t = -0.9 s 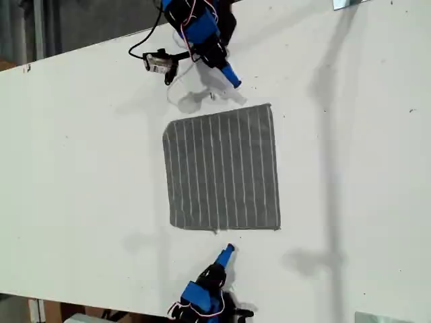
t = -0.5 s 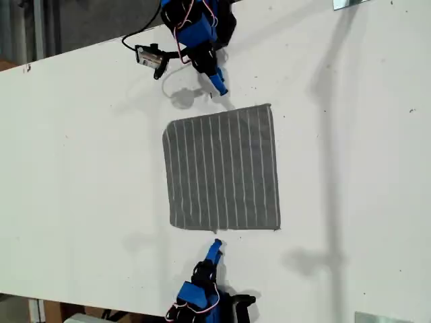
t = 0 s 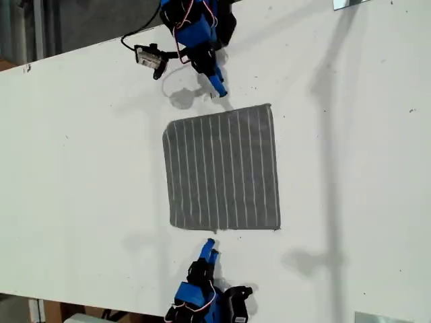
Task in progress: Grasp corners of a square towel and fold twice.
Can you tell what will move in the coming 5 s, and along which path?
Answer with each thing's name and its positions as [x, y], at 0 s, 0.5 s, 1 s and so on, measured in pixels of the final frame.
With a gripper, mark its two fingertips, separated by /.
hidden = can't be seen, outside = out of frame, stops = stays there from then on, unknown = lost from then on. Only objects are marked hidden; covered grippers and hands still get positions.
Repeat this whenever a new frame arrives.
gray striped towel: [223, 171] [223, 171] [223, 171] [222, 171] [221, 171] [221, 171] [221, 171] [221, 172] [225, 172] [219, 170] [202, 173]
robot's left gripper: [215, 249]/[214, 242] [222, 244]/[223, 234] [239, 240]/[240, 230] [242, 238]/[244, 228] [250, 238]/[253, 227] [261, 217]/[268, 206] [266, 221]/[273, 209] [270, 221]/[276, 211] [278, 210]/[278, 210] [259, 216]/[260, 216] [195, 220]/[195, 220]
robot's right gripper: [219, 81]/[220, 92] [241, 99]/[254, 119] [269, 98]/[283, 117] [245, 107]/[258, 126] [250, 114]/[251, 114] [252, 112]/[252, 112] [254, 114]/[254, 114] [257, 119]/[257, 119] [261, 115]/[261, 115] [243, 114]/[243, 114] [187, 127]/[187, 127]

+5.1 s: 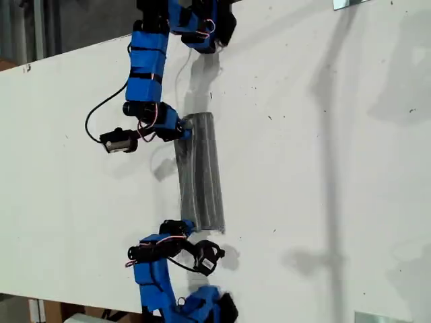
gray striped towel: [199, 174] [199, 174] [199, 174] [199, 174] [199, 174] [192, 137] [191, 157] [191, 176] [193, 190] stops
robot's left gripper: [191, 221]/[191, 221] [190, 225]/[190, 225] [202, 226]/[202, 226] [201, 236]/[205, 215] [204, 258]/[205, 240] [212, 259]/[210, 243] [214, 256]/[211, 242] [215, 255]/[213, 244] [216, 255]/[213, 243] [217, 255]/[215, 243] [215, 250]/[212, 240]
robot's right gripper: [184, 128]/[184, 128] [188, 124]/[188, 125] [197, 118]/[198, 120] [186, 106]/[195, 128] [194, 112]/[199, 122] [188, 87]/[188, 88] [175, 141]/[175, 142] [179, 171]/[179, 171] [180, 183]/[193, 192] [170, 152]/[178, 167] [220, 104]/[223, 125]

